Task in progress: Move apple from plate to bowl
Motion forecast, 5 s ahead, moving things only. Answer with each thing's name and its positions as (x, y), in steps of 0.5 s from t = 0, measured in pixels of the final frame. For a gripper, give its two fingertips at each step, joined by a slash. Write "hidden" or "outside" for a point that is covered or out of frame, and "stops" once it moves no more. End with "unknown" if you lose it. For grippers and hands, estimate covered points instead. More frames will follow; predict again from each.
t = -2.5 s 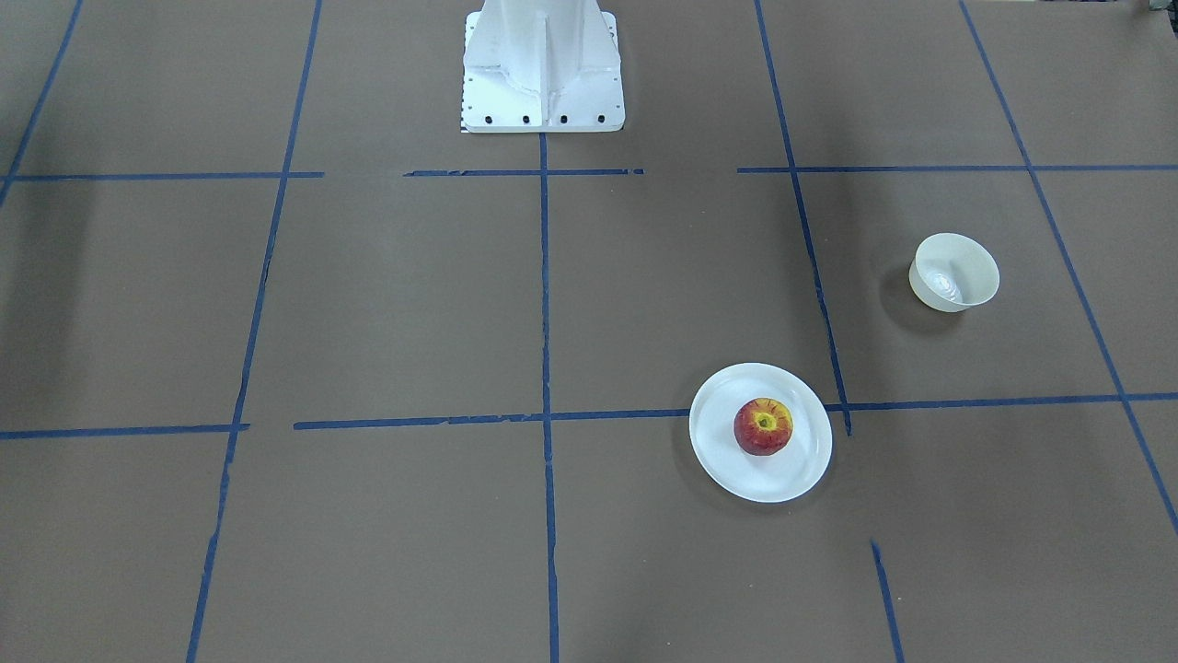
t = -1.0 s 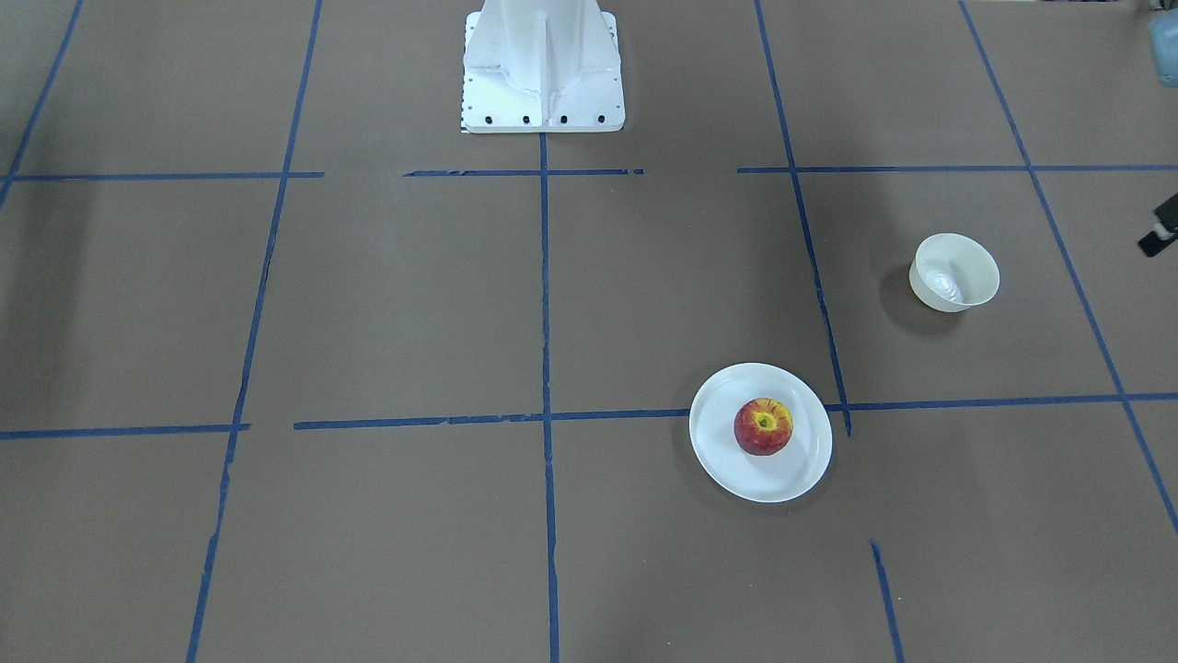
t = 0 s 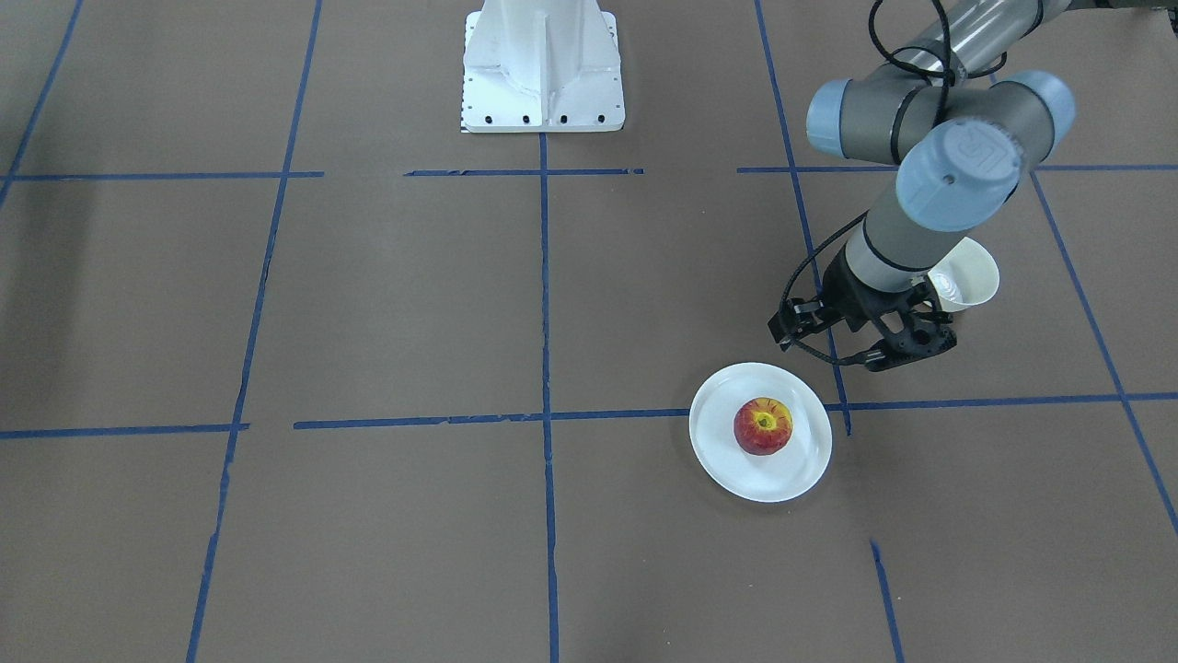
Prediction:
red apple: (762, 425) (762, 425) (762, 425) (762, 425) (762, 425) (762, 425) (762, 425) (802, 390) (898, 303) (973, 238) (972, 249)
robot's left gripper: (850, 328)/(786, 344) (814, 371)/(750, 391) (808, 400)/(743, 418) (806, 413)/(742, 430) (801, 422)/(737, 439) (792, 424)/(730, 439) (781, 425)/(734, 437) (834, 358)/(784, 371) (931, 277)/(883, 284) (994, 242)/(951, 244) (984, 269)/(940, 274)

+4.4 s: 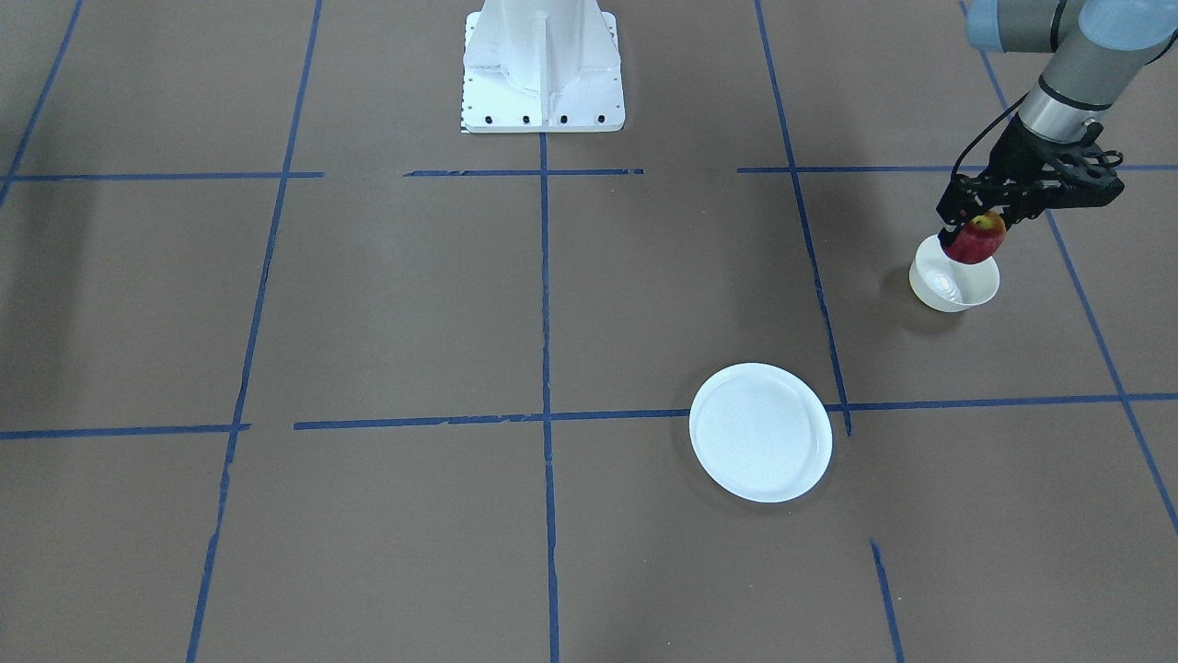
red apple: (974, 236) (972, 247) (970, 258) (968, 269) (964, 272) stops
robot's left gripper: (990, 243)/(946, 245) (985, 266)/(942, 270) (985, 272)/(941, 277) (984, 274)/(941, 279) (985, 272)/(936, 279) (995, 263)/(941, 268) (1136, 245)/(1072, 244) outside outside outside outside

